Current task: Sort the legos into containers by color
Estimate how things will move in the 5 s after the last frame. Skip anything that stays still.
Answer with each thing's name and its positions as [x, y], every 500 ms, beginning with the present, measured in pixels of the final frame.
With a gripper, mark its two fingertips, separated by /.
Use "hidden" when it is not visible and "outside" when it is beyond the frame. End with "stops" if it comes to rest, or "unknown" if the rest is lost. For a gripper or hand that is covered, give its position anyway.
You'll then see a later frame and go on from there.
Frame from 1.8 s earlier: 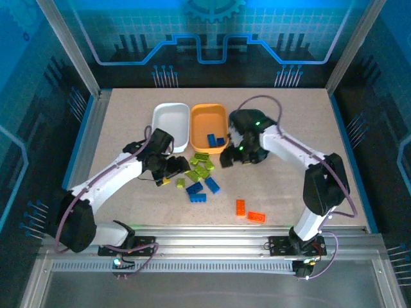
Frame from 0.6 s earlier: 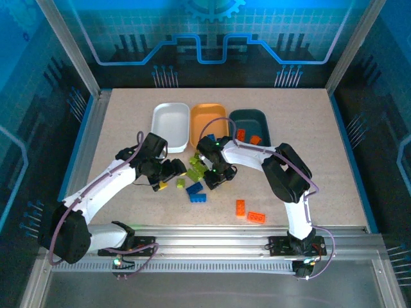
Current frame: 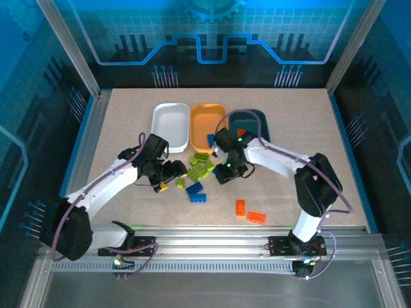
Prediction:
blue lego brick: [218, 171] [207, 135] [201, 139] stops
blue lego brick: [198, 198] [198, 198] [198, 198] [198, 198] [199, 193] [203, 164] [206, 136] [206, 137] [208, 141] [207, 146] [207, 146]
robot's left gripper: [168, 186]/[184, 175] [178, 188]/[196, 182] [183, 193]/[205, 191] [188, 199]/[208, 200] [192, 200]/[206, 200] [198, 174]/[213, 173] [201, 137]/[214, 134] [199, 137]/[211, 133] [194, 137]/[213, 132] [183, 143]/[204, 136] [177, 151]/[199, 143]
robot's right gripper: [222, 181]/[229, 178] [208, 144]/[216, 143] [209, 140]/[223, 139] [232, 156]/[248, 156] [237, 162]/[252, 161] [246, 181]/[262, 182] [253, 196]/[270, 198] [252, 204]/[268, 206] [240, 207]/[255, 207] [234, 208]/[248, 205] [238, 206]/[246, 204]

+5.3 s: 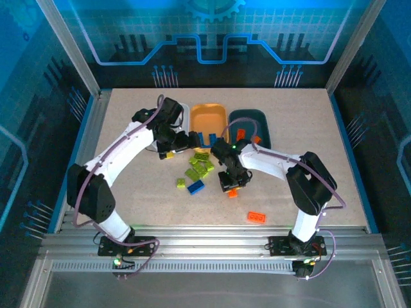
blue lego brick: [196, 187] [196, 187] [196, 187] [196, 187] [197, 188] [198, 189] [200, 190] [200, 189] [202, 175] [204, 146] [202, 136]
orange lego brick: [232, 191] [245, 142] [245, 140] stops
robot's left gripper: [174, 155]/[196, 148] [167, 182]/[189, 175] [175, 194]/[198, 191] [184, 186]/[205, 187] [186, 186]/[208, 186] [193, 190]/[213, 191] [196, 191]/[208, 193] [197, 192]/[205, 193] [202, 180]/[209, 181] [204, 136]/[211, 136] [197, 135]/[206, 135]
robot's right gripper: [228, 190]/[235, 188] [241, 140]/[248, 141] [241, 137]/[253, 139] [248, 151]/[262, 154] [248, 162]/[263, 165] [248, 163]/[263, 167] [248, 165]/[263, 169] [251, 193]/[273, 197] [251, 214]/[274, 216] [243, 216]/[264, 218] [245, 216]/[264, 218]

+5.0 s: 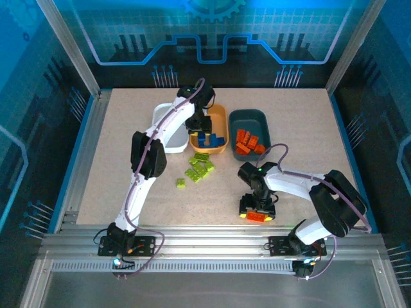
orange lego brick: [256, 216] [254, 212] [254, 162] [252, 154] [251, 145] [249, 136] hidden hidden hidden hidden hidden
small green lego brick: [180, 183] [180, 183] [180, 183] [180, 183] [180, 183] [180, 183] [172, 153] [164, 125] [170, 134] hidden hidden
robot's left gripper: [197, 135]/[206, 135] [195, 134]/[211, 133] [181, 140]/[200, 139] [165, 176]/[184, 174] [171, 182]/[188, 181] [177, 184]/[186, 184] [174, 179]/[181, 179] [163, 127]/[169, 126] [161, 130]/[175, 127] [179, 168]/[195, 171] [186, 172]/[202, 177]
robot's right gripper: [245, 216]/[264, 218] [247, 211]/[261, 212] [247, 161]/[260, 164] [239, 134]/[255, 138] [245, 142]/[263, 146] [247, 152]/[265, 156] [243, 153]/[261, 157] [223, 167]/[242, 168] [226, 176]/[245, 175] [233, 172]/[252, 174] [240, 171]/[258, 175]

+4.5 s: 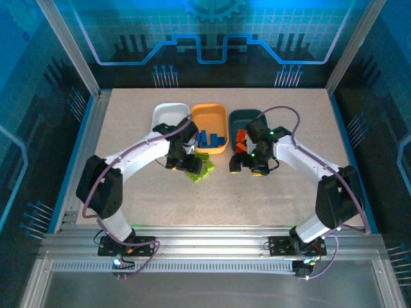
long green lego brick: [193, 175] [194, 177] [196, 178] [197, 186] [198, 192] [198, 192] [198, 192] [196, 191] [191, 185] [181, 145] [178, 138]
robot's left gripper: [179, 168]/[196, 172] [186, 172]/[202, 177] [189, 169]/[204, 177] [189, 184]/[207, 194] [189, 182]/[206, 194] [193, 183]/[206, 194] [193, 184]/[207, 195] [194, 185]/[206, 195] [185, 180]/[198, 188] [177, 140]/[191, 144] [168, 128]/[185, 131]
robot's right gripper: [233, 171]/[252, 174] [240, 171]/[258, 175] [241, 171]/[259, 175] [241, 172]/[259, 176] [241, 175]/[258, 180] [242, 177]/[260, 182] [242, 178]/[260, 183] [242, 178]/[260, 183] [242, 178]/[260, 183] [237, 179]/[256, 182] [211, 173]/[228, 169]

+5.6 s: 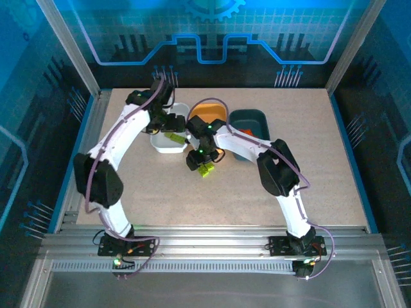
long green lego brick: [201, 169] [201, 169] [202, 171] [205, 172] [179, 139] hidden hidden hidden hidden hidden hidden
small green lego brick: [209, 166] [210, 167] [216, 172] [220, 173] stops
robot's left gripper: [159, 130]/[180, 130] [154, 147]/[175, 144] [153, 150]/[175, 147] [152, 151]/[175, 147] [143, 160]/[164, 150] [148, 166]/[169, 155] [169, 173]/[186, 169] [177, 169]/[191, 172] [180, 165]/[193, 170] [183, 166]/[194, 171] [185, 167]/[191, 169]
robot's right gripper: [193, 168]/[204, 162] [195, 169]/[204, 164] [200, 175]/[205, 171] [204, 175]/[209, 172] [176, 142]/[181, 142] [169, 133]/[179, 134] [199, 139]/[211, 138] [232, 157]/[244, 157] stops

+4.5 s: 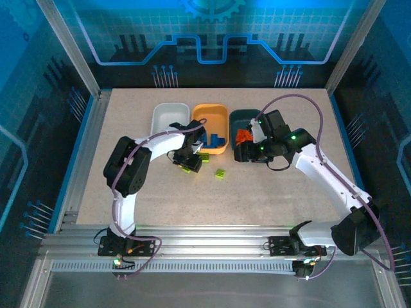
small green lego brick: [187, 168] [186, 167] [180, 156] [167, 140] [161, 139] hidden hidden hidden hidden hidden hidden
small green lego brick: [220, 173] [220, 173] [220, 173] [220, 173] [220, 173] [220, 173] [221, 174] [207, 161] [184, 139] hidden hidden
robot's left gripper: [183, 166]/[194, 171] [185, 167]/[191, 169] [182, 159]/[188, 161] [165, 130]/[172, 130] [162, 131]/[177, 131] [152, 136]/[171, 134] [152, 142]/[172, 138] [151, 144]/[174, 139] [150, 149]/[172, 142] [147, 153]/[170, 147] [181, 167]/[203, 169]
robot's right gripper: [236, 156]/[247, 157] [235, 156]/[246, 157] [233, 157]/[245, 158] [225, 171]/[239, 171] [212, 175]/[228, 174] [213, 173]/[227, 171] [217, 173]/[225, 172] [206, 160]/[214, 160] [173, 129]/[180, 130] [169, 126]/[179, 128] [208, 122]/[221, 124]

